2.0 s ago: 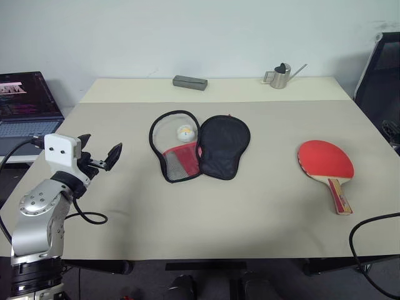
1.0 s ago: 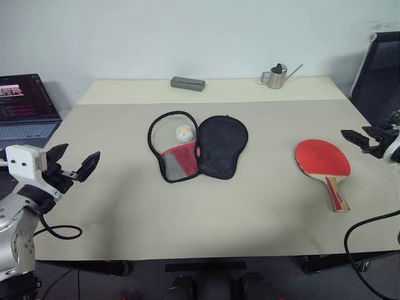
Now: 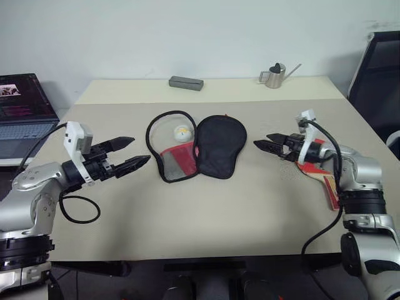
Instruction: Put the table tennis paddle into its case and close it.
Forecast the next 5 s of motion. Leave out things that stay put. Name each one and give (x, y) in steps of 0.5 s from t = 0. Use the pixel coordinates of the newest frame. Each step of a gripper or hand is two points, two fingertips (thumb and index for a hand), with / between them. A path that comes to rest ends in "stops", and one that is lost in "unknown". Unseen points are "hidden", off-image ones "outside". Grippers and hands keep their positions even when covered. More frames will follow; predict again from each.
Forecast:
red table tennis paddle: (324, 169) (323, 167) (319, 166) (316, 166) (316, 166) (316, 166) (316, 166) (316, 166) (316, 166) (319, 166) (321, 167)
red and black paddle case: (196, 146) (196, 146) (193, 146) (189, 147) (198, 149) (209, 155) (218, 157) (221, 154) (223, 156) (225, 156) (227, 156)
white plush duck zipper charm: (182, 133) (182, 133) (179, 133) (176, 133) (182, 133) (185, 134) (188, 133) (190, 133) (190, 133) (193, 133) (195, 133)
left gripper: (134, 139)/(151, 156) (149, 139)/(161, 159) (152, 141)/(162, 161) (151, 142)/(161, 163) (162, 165)/(169, 187) (172, 166)/(178, 189) (173, 168)/(180, 191) (173, 168)/(180, 191) (174, 169)/(181, 191) (201, 155)/(207, 183) (219, 148)/(224, 179)
right gripper: (253, 142)/(266, 136) (234, 159)/(249, 152) (220, 162)/(235, 156) (214, 160)/(225, 156) (233, 164)/(236, 163) (245, 170)/(248, 168) (257, 171)/(259, 169) (262, 164)/(265, 163) (274, 156)/(285, 152) (300, 169)/(318, 157) (318, 183)/(341, 165)

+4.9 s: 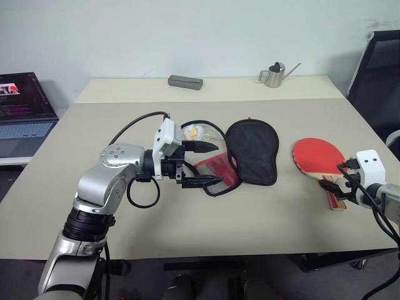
red table tennis paddle: (321, 167) (321, 167) (319, 166) (313, 165) (309, 153) (262, 141) (256, 141) (254, 140) (252, 142) (251, 146) (255, 146)
left gripper: (219, 148)/(224, 179) (220, 149)/(224, 179) (218, 149)/(223, 180) (191, 142)/(201, 167) (181, 143)/(194, 167) (178, 145)/(190, 169) (176, 144)/(188, 167) (176, 144)/(188, 167) (176, 143)/(189, 166) (176, 142)/(189, 166) (169, 137)/(185, 159)
right gripper: (318, 181)/(341, 164) (316, 187)/(338, 170) (314, 183)/(333, 170) (315, 183)/(329, 175) (311, 171)/(324, 165) (264, 163)/(276, 156) (259, 161)/(270, 156) (256, 160)/(267, 154) (255, 162)/(267, 156) (253, 163)/(269, 156) (249, 155)/(270, 144)

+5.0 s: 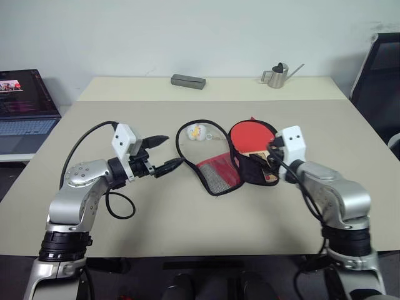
red table tennis paddle: (255, 146) (252, 146) (257, 146) (258, 146) (258, 146) (257, 146) (255, 146) (254, 146) (249, 145) (245, 145) (242, 146)
red and black paddle case: (228, 156) (225, 156) (230, 156) (234, 153) (251, 144) (255, 146) (255, 150) (254, 151) (250, 150) (245, 149) (242, 149)
white plush duck zipper charm: (196, 132) (193, 133) (198, 131) (199, 131) (199, 131) (199, 131) (199, 131) (197, 131) (194, 131) (189, 131) (187, 131)
left gripper: (169, 137)/(185, 159) (161, 138)/(179, 154) (146, 144)/(167, 150) (176, 138)/(198, 144) (225, 120)/(246, 129) (222, 120)/(238, 133) (205, 124)/(217, 141) (199, 130)/(210, 150) (199, 131)/(210, 151) (195, 137)/(205, 156) (184, 162)/(191, 184)
right gripper: (249, 155)/(270, 144) (273, 144)/(283, 128) (275, 145)/(282, 126) (279, 144)/(285, 123) (285, 145)/(293, 125) (282, 146)/(294, 132) (278, 147)/(293, 140) (268, 154)/(285, 150) (262, 156)/(278, 153) (257, 156)/(265, 155) (253, 158)/(257, 157)

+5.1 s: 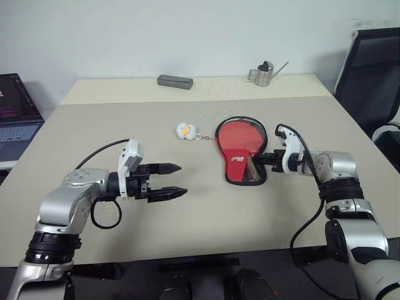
red table tennis paddle: (241, 146) (243, 162) (247, 179) (249, 191) stops
red and black paddle case: (242, 149) (244, 167) (247, 185) (249, 197) (249, 198) stops
white plush duck zipper charm: (186, 131) (194, 137) (204, 143) (209, 148) stops
left gripper: (181, 168)/(188, 191) (182, 172)/(186, 196) (184, 174)/(187, 200) (185, 174)/(188, 200) (184, 168)/(190, 192) (184, 162)/(193, 184) (180, 154)/(193, 173) (174, 149)/(188, 166) (195, 134)/(211, 146) (203, 143)/(215, 152) (208, 150)/(214, 152)
right gripper: (252, 159)/(256, 157) (255, 176)/(258, 175) (260, 195)/(263, 194) (262, 206)/(265, 204) (257, 197)/(264, 187) (253, 187)/(263, 170) (240, 186)/(250, 163) (231, 183)/(242, 166) (226, 182)/(238, 165) (224, 181)/(237, 165) (223, 179)/(238, 164)

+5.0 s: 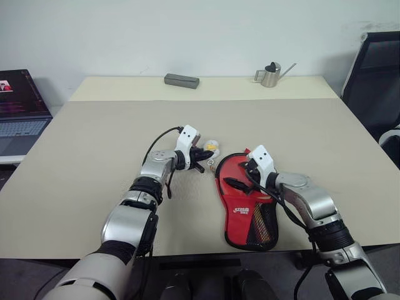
red and black paddle case: (247, 201) (247, 200) (245, 200) (245, 200) (249, 201) (252, 203) (253, 203) (254, 204) (254, 204) (253, 204) (250, 203)
white plush duck zipper charm: (211, 149) (212, 147) (218, 144) (217, 142) (222, 137) (229, 139) (238, 141) (241, 138) (241, 139) hidden (256, 147)
left gripper: (208, 150)/(214, 152) (209, 148)/(214, 151) (215, 146)/(220, 148) (216, 144)/(221, 146) (219, 138)/(224, 141) (227, 140)/(231, 143) (236, 142)/(241, 144) (241, 138)/(245, 141) (242, 137)/(246, 140) (249, 140)/(255, 144) (240, 137)/(251, 144)
right gripper: (223, 179)/(238, 164) (228, 182)/(242, 167) (224, 183)/(238, 167) (220, 184)/(236, 168) (224, 188)/(241, 171) (229, 191)/(247, 175) (231, 194)/(251, 180) (233, 198)/(254, 185) (233, 201)/(254, 188) (232, 202)/(254, 189) (229, 199)/(250, 186)
human hand on the left: outside outside outside outside outside outside (1, 139)/(11, 164) (19, 122)/(30, 157) (37, 106)/(55, 137) (34, 131)/(58, 156) (14, 137)/(42, 162)

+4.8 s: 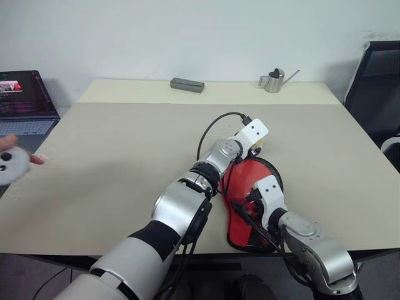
white plush duck zipper charm: (256, 144) (256, 150) (259, 151) (261, 150) (262, 149) (262, 149) (262, 149) (262, 149) (261, 149) (261, 148) (273, 152)
left gripper: (254, 144)/(261, 149) (219, 127)/(236, 137) (193, 158)/(203, 176) (225, 161)/(233, 185) (246, 166)/(253, 191) (255, 170)/(262, 194) stops
right gripper: (231, 201)/(252, 188) (227, 196)/(246, 183) (233, 189)/(252, 176) (261, 185)/(276, 170) (276, 176)/(291, 161) (275, 168)/(292, 154) (262, 158)/(279, 145) (250, 151)/(266, 141) (249, 153)/(261, 144) (255, 151)/(261, 145) (268, 155)/(274, 149)

